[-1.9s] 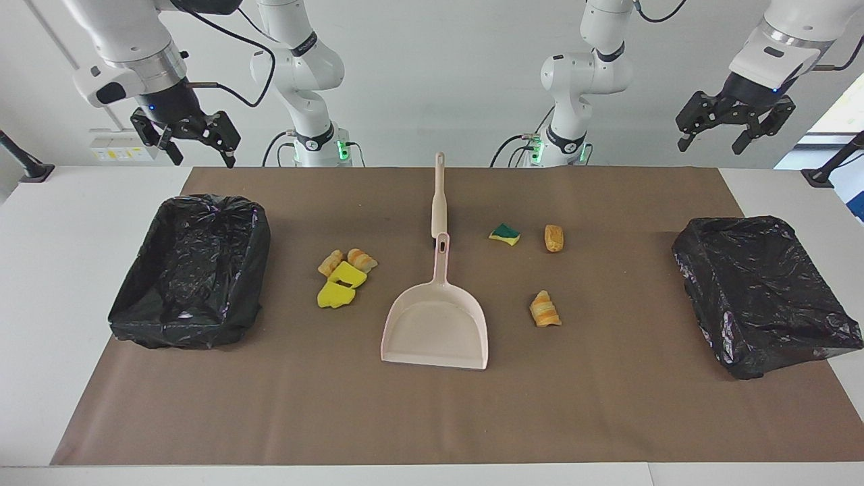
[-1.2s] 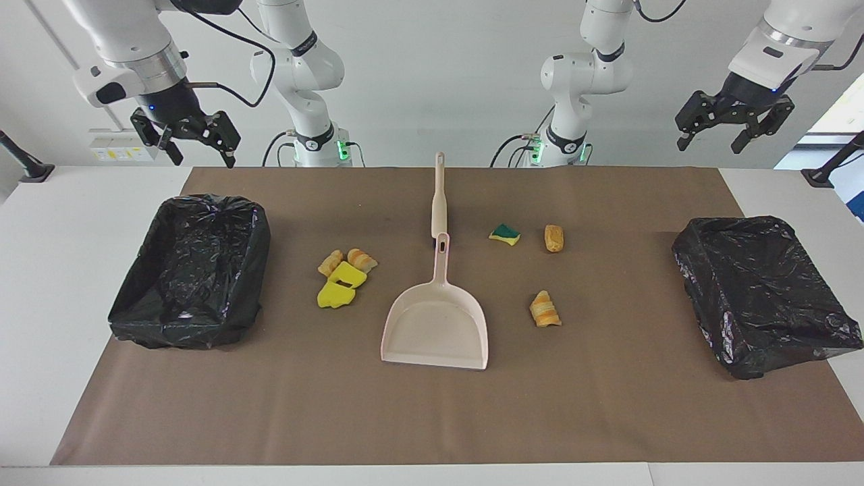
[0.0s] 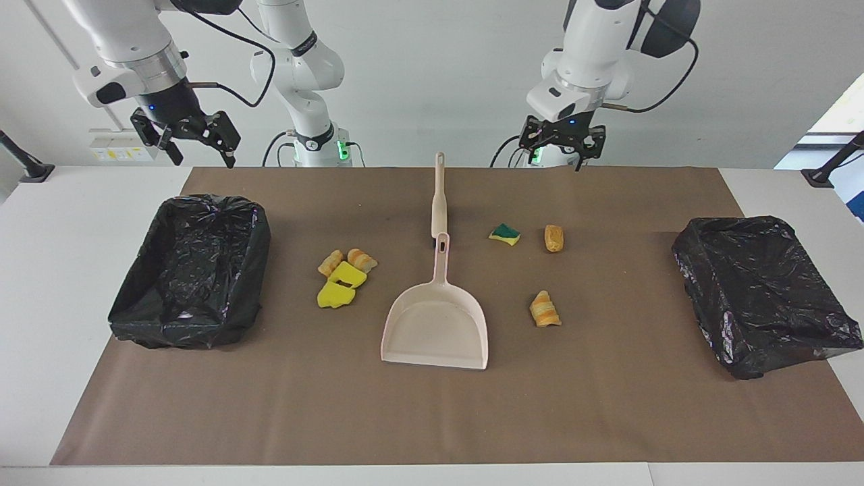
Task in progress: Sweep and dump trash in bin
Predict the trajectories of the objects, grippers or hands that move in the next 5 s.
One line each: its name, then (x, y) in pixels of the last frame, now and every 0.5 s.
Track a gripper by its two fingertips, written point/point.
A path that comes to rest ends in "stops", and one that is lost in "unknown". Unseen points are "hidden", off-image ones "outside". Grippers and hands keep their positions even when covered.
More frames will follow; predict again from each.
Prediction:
beige hand brush: (439, 203) (439, 203) (439, 203) (439, 203) (437, 208) (447, 205) (499, 220) (569, 262) (583, 301) (596, 332) (594, 391)
green and yellow sponge piece: (505, 235) (505, 235) (505, 235) (505, 235) (505, 235) (505, 235) (522, 237) (573, 291) (560, 369) stops
oval bread roll: (553, 238) (553, 238) (553, 238) (553, 238) (553, 238) (553, 238) (553, 238) (581, 232) stops
robot's left gripper: (504, 165)/(545, 172) (449, 166)/(484, 172) (432, 174)/(463, 180) (428, 176)/(457, 182) (440, 182)/(449, 183) (466, 176)/(475, 177) (521, 201)/(531, 202) (574, 225)/(585, 225) (585, 266)/(596, 270) (613, 318)/(625, 325) (624, 369)/(634, 378)
robot's right gripper: (182, 162)/(230, 165) (182, 162)/(230, 165) (182, 162)/(230, 165) (182, 162)/(230, 165) (182, 162)/(230, 165) (182, 162)/(231, 165) (228, 168)/(276, 170) (323, 216)/(367, 217) (396, 236)/(435, 236) (410, 247)/(448, 247) (417, 254)/(453, 254)

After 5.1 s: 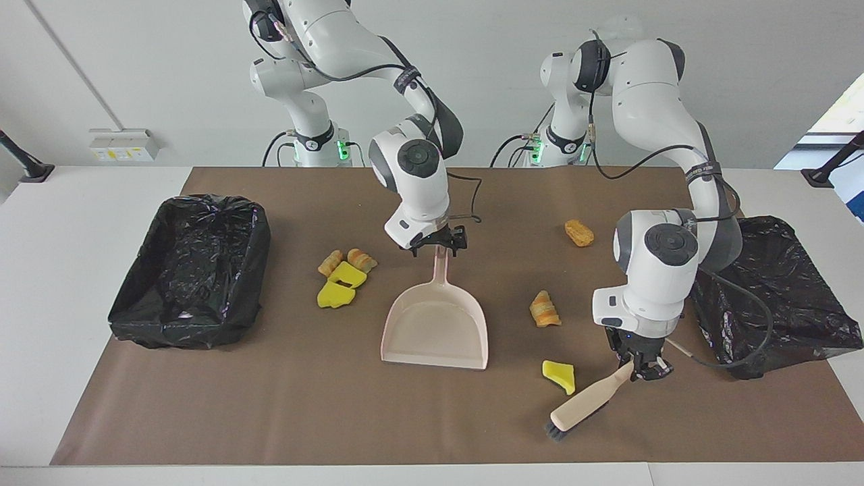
pale pink dustpan: (435, 316) (440, 316) (447, 315) (444, 304) (432, 277) (424, 254) (428, 255) (434, 258) (443, 262) stops
beige hand brush: (594, 397) (590, 369) (585, 343) (591, 312) (606, 250) (615, 220) (604, 214) (576, 223) (565, 246) (540, 250) (488, 243)
green and yellow sponge piece: (559, 375) (550, 360) (545, 340) (547, 322) (552, 289) (552, 288) (552, 288) (552, 288) (550, 289) (527, 294) (468, 287)
oval bread roll: (579, 232) (579, 232) (579, 232) (579, 232) (579, 232) (579, 232) (579, 232) (568, 243) (551, 264) (523, 264) (469, 259)
striped croissant piece: (544, 309) (544, 309) (544, 309) (540, 296) (530, 263) (529, 262) (529, 262) (528, 262) (522, 261) (501, 256) (466, 242)
robot's left gripper: (624, 372)/(634, 381) (624, 364)/(632, 374) (615, 306)/(620, 316) (616, 250)/(621, 259) (617, 211)/(628, 215) (600, 185)/(610, 182) (576, 185)/(584, 180) (547, 204)/(553, 198) (541, 223)/(550, 220) (512, 221)/(522, 221) (465, 204)/(475, 206)
robot's right gripper: (417, 255)/(453, 254) (430, 257)/(443, 257) (427, 250)/(440, 248) (398, 254)/(409, 246) (367, 253)/(373, 242) (368, 236)/(370, 226) (372, 243)/(374, 232) (376, 243)/(379, 232) (384, 246)/(388, 236) stops

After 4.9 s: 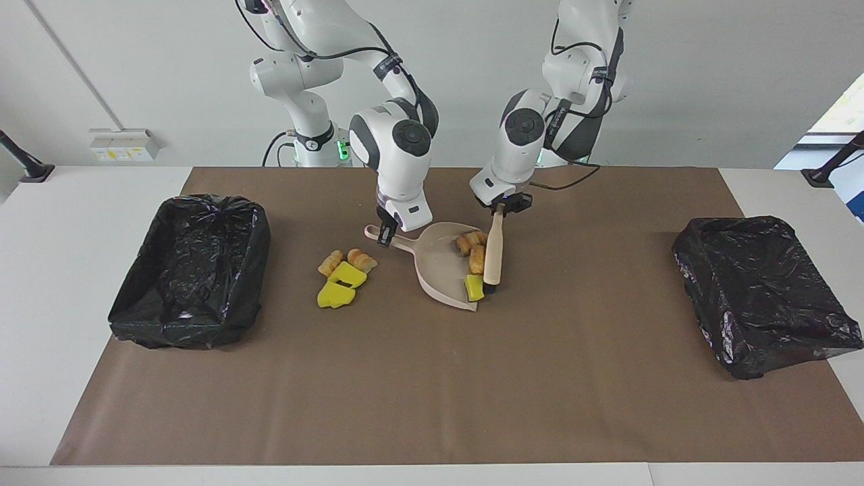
pale pink dustpan: (443, 262) (443, 262) (443, 262) (427, 264) (411, 264) (362, 265) (289, 267) (202, 247) (137, 237) (126, 237) (107, 232)
beige hand brush: (494, 244) (461, 236) (500, 231) (486, 205) (472, 186) (465, 182) stops
green and yellow sponge piece: (474, 288) (442, 284) (441, 283) (421, 286) (400, 288) (343, 290) (262, 292) (174, 269) (133, 263) (149, 264) (167, 271)
oval bread roll: (477, 258) (438, 262) (439, 262) (421, 262) (404, 261) (353, 262) (279, 262) (192, 242) (148, 236) (177, 240) (204, 263)
striped croissant piece: (470, 242) (447, 243) (448, 243) (435, 243) (421, 242) (375, 242) (308, 244) (221, 226) (170, 220) (179, 224) (185, 231)
robot's left gripper: (475, 207)/(484, 209) (476, 201)/(485, 203) (500, 193)/(509, 192) (480, 178)/(489, 176) (458, 160)/(467, 159) (455, 161)/(463, 160) (450, 162)/(468, 160) (464, 176)/(499, 176) (542, 180)/(585, 183) (624, 148)/(675, 150) (649, 148)/(701, 151)
robot's right gripper: (384, 246)/(388, 236) (384, 246)/(388, 236) (384, 246)/(388, 236) (379, 248)/(383, 238) (336, 239)/(343, 227) (268, 230)/(278, 218) (179, 222)/(191, 211) (84, 199)/(97, 189) (31, 195)/(43, 184) (36, 206)/(44, 193) (9, 193)/(18, 180)

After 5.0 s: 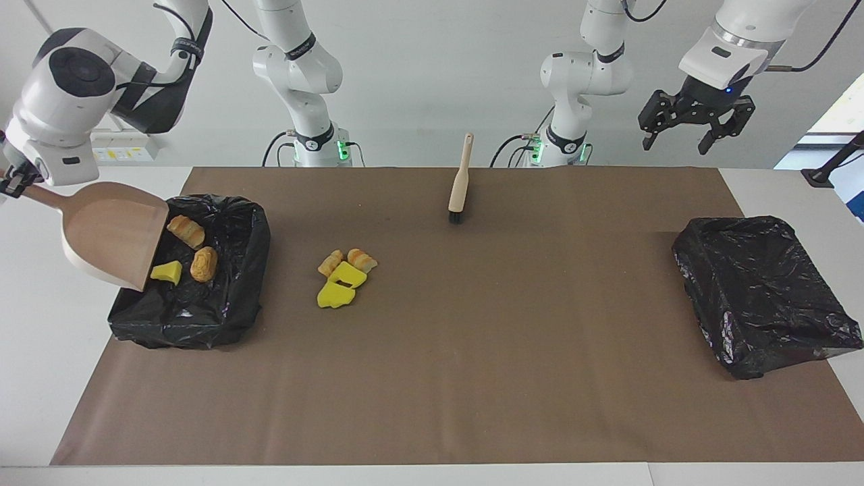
pale pink dustpan: (107, 232) (121, 230) (172, 253) (276, 283) (373, 298) (422, 303) (478, 317) stops
robot's left gripper: (649, 147)/(701, 151) (660, 144)/(713, 148) (667, 144)/(720, 148) (669, 144)/(721, 148) (669, 144)/(721, 148) (669, 144)/(721, 148) (669, 144)/(721, 148) (669, 144)/(721, 148) (669, 144)/(722, 148) (669, 144)/(722, 148) (658, 138)/(710, 143)
robot's right gripper: (11, 194)/(20, 182) (22, 170)/(37, 160) (160, 195)/(178, 191) (302, 218)/(318, 217) (406, 232)/(420, 232) (469, 250)/(482, 249) (471, 257)/(483, 257) (458, 255)/(486, 255) (415, 201)/(454, 204) (427, 148)/(462, 154) (441, 152)/(472, 157)

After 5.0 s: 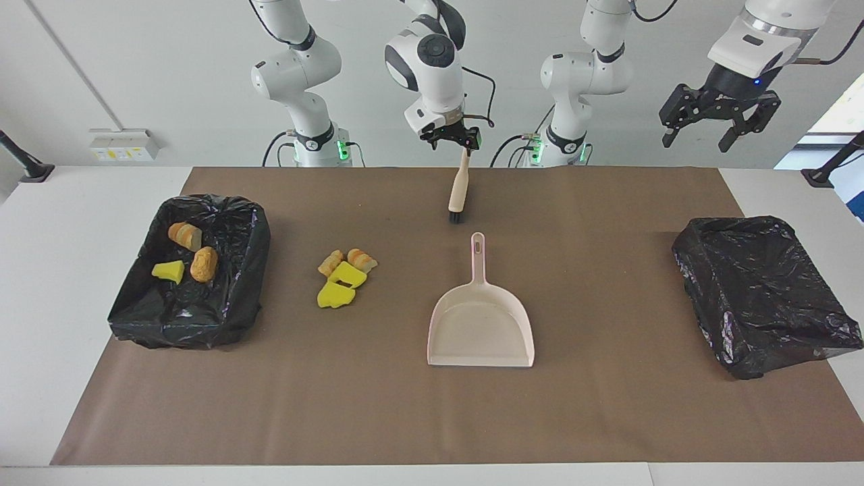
pale pink dustpan: (481, 317) (481, 317) (481, 317) (481, 317) (481, 317) (479, 318) (471, 321) (478, 324) (492, 303) (480, 270) (479, 252)
beige hand brush: (460, 184) (460, 184) (460, 184) (458, 184) (431, 185) (371, 195) (323, 224) (309, 239) (326, 247) (362, 247) (353, 246)
pale bread piece: (331, 262) (331, 262) (331, 262) (331, 262) (331, 262) (331, 262) (332, 262) (332, 262) (342, 260) (376, 255) (384, 256)
small croissant piece: (362, 259) (362, 259) (362, 259) (362, 259) (362, 259) (362, 259) (362, 259) (362, 259) (366, 257) (389, 245) (396, 242)
yellow sponge piece: (348, 274) (348, 274) (348, 274) (348, 274) (348, 274) (348, 274) (348, 274) (348, 274) (360, 273) (398, 258) (409, 254)
yellow sponge piece: (335, 294) (335, 294) (335, 294) (335, 294) (335, 294) (335, 294) (335, 294) (335, 294) (344, 297) (356, 305) (357, 306)
robot's left gripper: (660, 139)/(712, 144) (633, 132)/(685, 138) (547, 179)/(595, 188) (487, 240)/(528, 247) (468, 270)/(505, 276) (468, 272)/(503, 278) (476, 275)/(494, 280) (503, 280)/(514, 286) (536, 272)/(542, 282) (517, 257)/(519, 268) (515, 237)/(516, 247)
robot's right gripper: (441, 151)/(472, 157) (451, 158)/(480, 163) (456, 154)/(479, 158) (464, 158)/(472, 159) (437, 150)/(446, 152) (369, 167)/(378, 169) (313, 189)/(323, 191) (294, 207)/(304, 207) (306, 213)/(317, 212) (351, 214)/(361, 213) (344, 209)/(354, 208)

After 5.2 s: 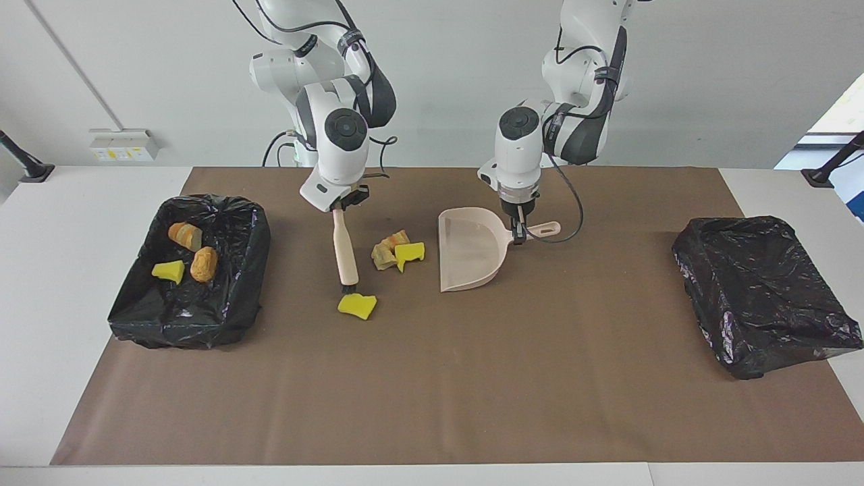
pale pink dustpan: (481, 247) (482, 244) (481, 243) (481, 243) (481, 243) (484, 242) (501, 235) (502, 238) (501, 245) (501, 255) (499, 266)
beige hand brush: (343, 246) (367, 243) (415, 243) (411, 233) (378, 222) (382, 220) (443, 220) (452, 222) (456, 223) (378, 225) (306, 262)
pale bread piece: (383, 257) (389, 257) (429, 258) (452, 259) (459, 261) (461, 260) (478, 254) (482, 258) (480, 264) (485, 275) (485, 288)
small croissant piece: (396, 242) (397, 240) (409, 231) (410, 232) (410, 232) (416, 232) (466, 227) (474, 230) (477, 237) (478, 245) (474, 257)
yellow sponge piece: (409, 254) (414, 254) (450, 254) (475, 256) (481, 251) (483, 250) (501, 243) (503, 246) (501, 253) (506, 261) (505, 273)
robot's left gripper: (516, 234)/(517, 244) (517, 231)/(519, 241) (516, 230)/(518, 239) (517, 231)/(519, 240) (517, 231)/(519, 240) (527, 232)/(528, 241) (538, 223)/(540, 232) (540, 224)/(542, 233) (536, 230)/(539, 239) (541, 236)/(545, 245) (539, 248)/(543, 258)
robot's right gripper: (332, 209)/(343, 208) (355, 209)/(364, 209) (409, 212)/(419, 211) (432, 201)/(441, 200) (372, 187)/(381, 187) (401, 192)/(410, 192) (446, 189)/(455, 189) (454, 189)/(462, 188) (461, 187)/(470, 186) (381, 186)/(391, 185) (289, 234)/(300, 233)

